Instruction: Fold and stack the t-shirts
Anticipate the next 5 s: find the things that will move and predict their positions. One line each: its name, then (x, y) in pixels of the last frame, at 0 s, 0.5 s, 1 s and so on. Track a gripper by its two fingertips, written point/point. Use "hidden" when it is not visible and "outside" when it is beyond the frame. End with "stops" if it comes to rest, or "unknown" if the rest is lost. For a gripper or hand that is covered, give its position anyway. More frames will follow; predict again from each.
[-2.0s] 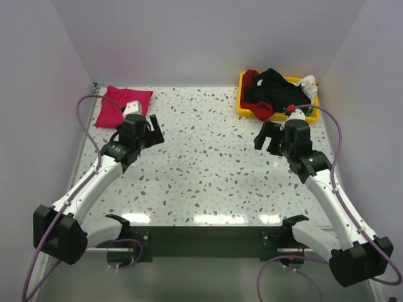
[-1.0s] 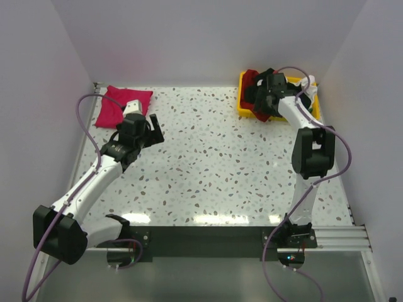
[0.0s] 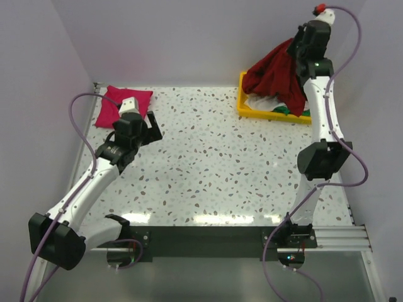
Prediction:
dark red t-shirt: (277, 78) (279, 73) (212, 103) (210, 149) (222, 169) (222, 169) (222, 168) (221, 166) (213, 151) (202, 117) (188, 151)
robot's left gripper: (136, 135)/(157, 129) (135, 134)/(157, 127) (127, 140)/(150, 132) (123, 154)/(145, 144) (149, 170)/(169, 163) (163, 189)/(180, 185) (176, 180)/(176, 180) (162, 165)/(162, 165) (144, 121)/(144, 121) (61, 85)/(61, 85) (40, 67)/(40, 67)
robot's right gripper: (293, 40)/(293, 40) (300, 3)/(300, 3) (222, 40)/(222, 40) (257, 142)/(273, 146) (255, 157)/(276, 163) (258, 165)/(278, 172) (263, 172)/(281, 182) (267, 184)/(269, 185) (281, 129)/(281, 129) (332, 92)/(332, 92) (323, 90)/(323, 90)

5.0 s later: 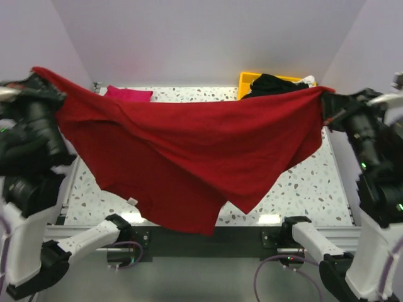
dark red t-shirt: (188, 151) (198, 171) (198, 173) (198, 173) (200, 154) (201, 148) stops
robot's left gripper: (41, 67)/(41, 67) (142, 95)/(162, 95) (147, 137)/(168, 134) (148, 163)/(169, 160) (155, 136)/(173, 133) (155, 118)/(175, 116) (146, 176)/(167, 171) (150, 203)/(166, 199) (163, 198)/(163, 198) (159, 184)/(159, 184) (159, 183)/(159, 183)
robot's right gripper: (322, 90)/(322, 90) (260, 148)/(277, 158) (236, 151)/(256, 153) (258, 150)/(277, 156) (253, 154)/(272, 160) (268, 152)/(288, 159) (272, 167)/(293, 176) (269, 172)/(289, 182) (273, 173)/(292, 185) (272, 181)/(285, 189) (274, 179)/(277, 181)

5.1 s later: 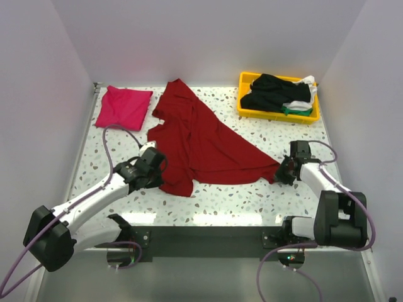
dark red t-shirt: (201, 146) (201, 133) (201, 132) (202, 162) (201, 142) (195, 92) (200, 144) (206, 182) (208, 170) (208, 172) (208, 177)
robot's left gripper: (159, 181)/(159, 181) (144, 121)/(144, 121) (45, 57)/(45, 57) (42, 55)/(42, 55) (127, 50)/(127, 50) (58, 59)/(58, 59) (13, 61)/(13, 61) (144, 78)/(144, 78) (164, 110)/(164, 110) (158, 117)/(158, 117) (152, 146)/(152, 146)
robot's right gripper: (274, 179)/(274, 179) (297, 126)/(297, 126) (373, 98)/(373, 98) (373, 100)/(373, 100) (298, 81)/(298, 81) (345, 86)/(345, 86) (396, 118)/(396, 118) (295, 114)/(295, 114) (278, 133)/(278, 133) (282, 129)/(282, 129) (287, 135)/(287, 135)

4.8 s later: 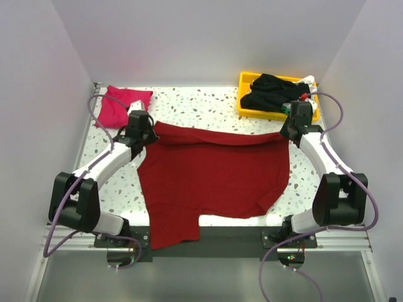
dark red t-shirt: (208, 176) (209, 179) (209, 180) (209, 180) (210, 177) (210, 169) (209, 166) stops
robot's left gripper: (153, 135)/(153, 135) (152, 162)/(152, 162) (155, 180)/(164, 177) (154, 153)/(174, 148) (156, 144)/(174, 138) (158, 130)/(175, 123) (149, 130)/(168, 123) (150, 191)/(171, 186) (146, 194)/(168, 188) (144, 196)/(166, 190) (147, 219)/(168, 215)
robot's right gripper: (286, 132)/(286, 132) (286, 143)/(286, 143) (281, 159)/(290, 163) (270, 143)/(289, 151) (260, 146)/(279, 152) (263, 139)/(281, 145) (262, 134)/(282, 139) (243, 183)/(264, 184) (261, 199)/(283, 207) (259, 196)/(279, 208) (259, 187)/(277, 200)

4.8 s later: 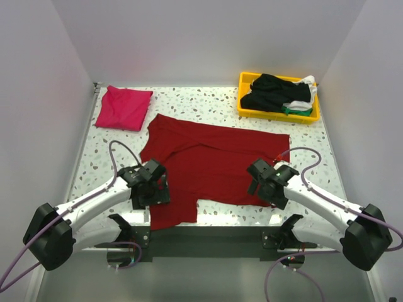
dark red t-shirt: (210, 165) (211, 166) (212, 166) (212, 166) (212, 165) (212, 160) (212, 153) (212, 150) stops
robot's left gripper: (146, 208)/(167, 203) (153, 224)/(169, 221) (159, 224)/(159, 224) (160, 216)/(160, 216) (164, 204)/(164, 204) (165, 174)/(165, 174) (169, 144)/(169, 144) (169, 125)/(170, 125) (158, 127)/(177, 120) (178, 149)/(197, 145) (182, 153)/(200, 149)
robot's right gripper: (255, 194)/(275, 204) (260, 187)/(278, 200) (265, 188)/(281, 202) (268, 199)/(280, 209) (272, 203)/(273, 205) (271, 192)/(271, 192) (271, 167)/(271, 167) (269, 150)/(271, 150) (273, 141)/(291, 147) (259, 143)/(278, 151) (256, 151)/(275, 158)

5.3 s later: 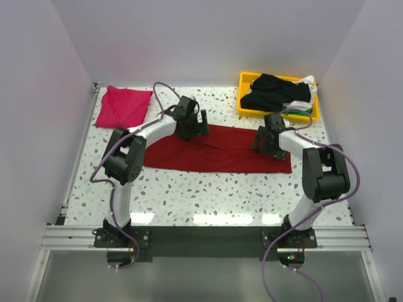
dark red t-shirt: (213, 148) (214, 149) (215, 149) (214, 148) (214, 147) (220, 145) (219, 146) (217, 148) (210, 157) stops
robot's left gripper: (190, 137)/(208, 133) (197, 113)/(215, 110) (172, 124)/(191, 120) (176, 130)/(194, 126) (205, 102)/(218, 96) (216, 97)/(225, 90) (209, 79)/(222, 73) (181, 100)/(198, 98) (165, 153)/(184, 151) (187, 206)/(204, 212) (192, 214)/(202, 217)
robot's right gripper: (257, 150)/(275, 158) (259, 151)/(277, 158) (273, 136)/(291, 145) (252, 147)/(270, 155) (215, 193)/(233, 195) (197, 207)/(214, 201) (224, 174)/(243, 176) (216, 190)/(235, 190) (210, 204)/(229, 202) (227, 214)/(244, 218) (227, 216)/(235, 218)

